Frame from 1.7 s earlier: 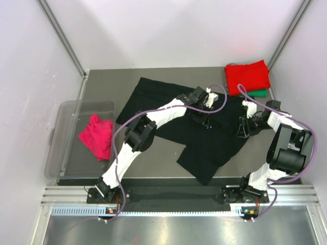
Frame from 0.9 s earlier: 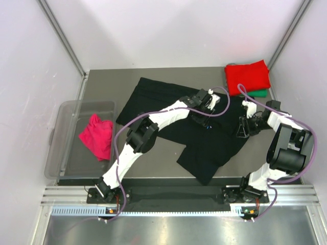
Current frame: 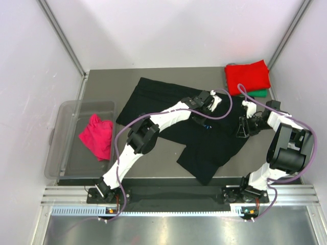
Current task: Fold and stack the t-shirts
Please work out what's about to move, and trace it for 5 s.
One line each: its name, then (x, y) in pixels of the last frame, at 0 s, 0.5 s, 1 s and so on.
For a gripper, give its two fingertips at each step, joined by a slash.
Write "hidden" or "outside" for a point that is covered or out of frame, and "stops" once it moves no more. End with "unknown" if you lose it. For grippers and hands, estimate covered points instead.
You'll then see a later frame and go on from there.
robot's left gripper: (202, 122)/(202, 122) (200, 121)/(200, 121) (196, 114)/(201, 119) (156, 89)/(165, 94) (148, 97)/(156, 100) (144, 98)/(152, 101) (144, 98)/(152, 102) (144, 97)/(151, 101) (142, 97)/(149, 101) (134, 101)/(141, 104) (129, 113)/(134, 115)
robot's right gripper: (237, 135)/(241, 134) (237, 135)/(241, 134) (237, 135)/(241, 133) (220, 139)/(222, 133) (202, 166)/(201, 159) (207, 176)/(204, 169) (209, 184)/(205, 177) (205, 178)/(204, 178) (204, 172)/(204, 172) (206, 167)/(206, 167) (206, 166)/(206, 166)

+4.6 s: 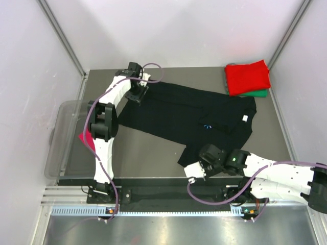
robot's left gripper: (133, 103)/(139, 106) (129, 115)/(133, 118) (123, 122)/(129, 126) (124, 124)/(129, 128) (127, 128)/(127, 128) (125, 124)/(125, 124) (129, 114)/(129, 114) (128, 116)/(128, 116) stops
robot's right gripper: (206, 167)/(206, 167) (206, 165)/(206, 165) (207, 165)/(207, 165) (207, 165)/(207, 165) (208, 163)/(208, 163) (215, 152)/(215, 152) (218, 148)/(218, 147) (219, 169)/(217, 158) (221, 177)/(216, 166) (218, 177)/(213, 168) (215, 173)/(215, 172)

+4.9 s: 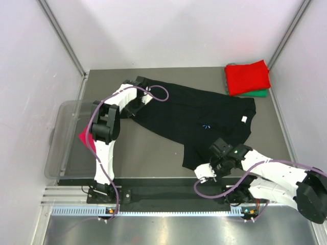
black t-shirt: (195, 120) (196, 116) (197, 111) (198, 109) stops
robot's left gripper: (128, 117)/(128, 117) (128, 109)/(128, 109) (135, 101)/(135, 101) (137, 95)/(137, 95) (139, 91)/(139, 91) (140, 89)/(140, 89) (137, 83)/(141, 89) (138, 92)/(143, 97) (138, 98)/(144, 103) (137, 99)/(142, 103) (136, 100)/(141, 104)
robot's right gripper: (216, 174)/(215, 174) (219, 153)/(219, 153) (229, 133)/(229, 133) (236, 112)/(236, 112) (232, 102)/(232, 102) (231, 99)/(231, 99) (233, 102)/(237, 99) (232, 126)/(239, 121) (233, 135)/(237, 134) (232, 143)/(233, 143) (241, 142)/(241, 142)

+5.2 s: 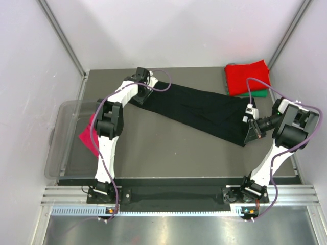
black t-shirt: (198, 109) (198, 109) (198, 109) (198, 109) (198, 109) (195, 113) (193, 116) stops
robot's left gripper: (136, 100)/(140, 104) (132, 103)/(137, 106) (130, 105)/(136, 110) (130, 99)/(137, 104) (134, 106)/(134, 106) (131, 118)/(131, 118) (127, 131)/(130, 132) (130, 116)/(137, 121) (132, 126)/(138, 130) (128, 131)/(134, 135) (128, 130)/(134, 134)
robot's right gripper: (245, 142)/(245, 142) (245, 143)/(245, 143) (246, 143)/(246, 143) (246, 143)/(246, 143) (245, 144)/(245, 144) (246, 144)/(246, 144) (252, 141)/(252, 141) (256, 124)/(257, 123) (228, 129)/(229, 127) (215, 128)/(217, 124) (216, 128)/(217, 125)

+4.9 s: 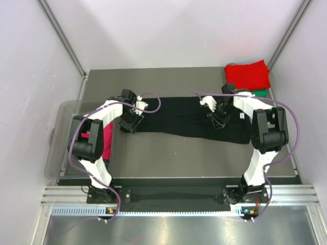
robot's right gripper: (215, 128)/(217, 124) (214, 126)/(216, 122) (214, 124)/(215, 121) (215, 125)/(216, 122) (215, 127)/(216, 124) (217, 125)/(217, 125) (215, 110)/(215, 110) (215, 115)/(216, 114) (214, 113)/(215, 113) (215, 112)/(215, 112) (216, 112)/(218, 107)

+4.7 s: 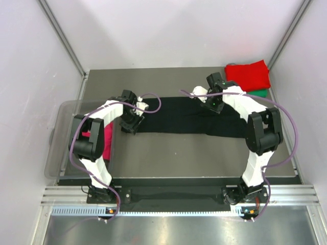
robot's right gripper: (215, 112)/(216, 109) (216, 115)/(218, 110) (217, 116)/(219, 113) (217, 111)/(217, 111) (206, 105)/(206, 105) (206, 102)/(208, 97) (247, 106)/(251, 104) (241, 131)/(244, 130) (243, 135)/(247, 134) (245, 137)/(248, 137) (250, 140)/(250, 140)

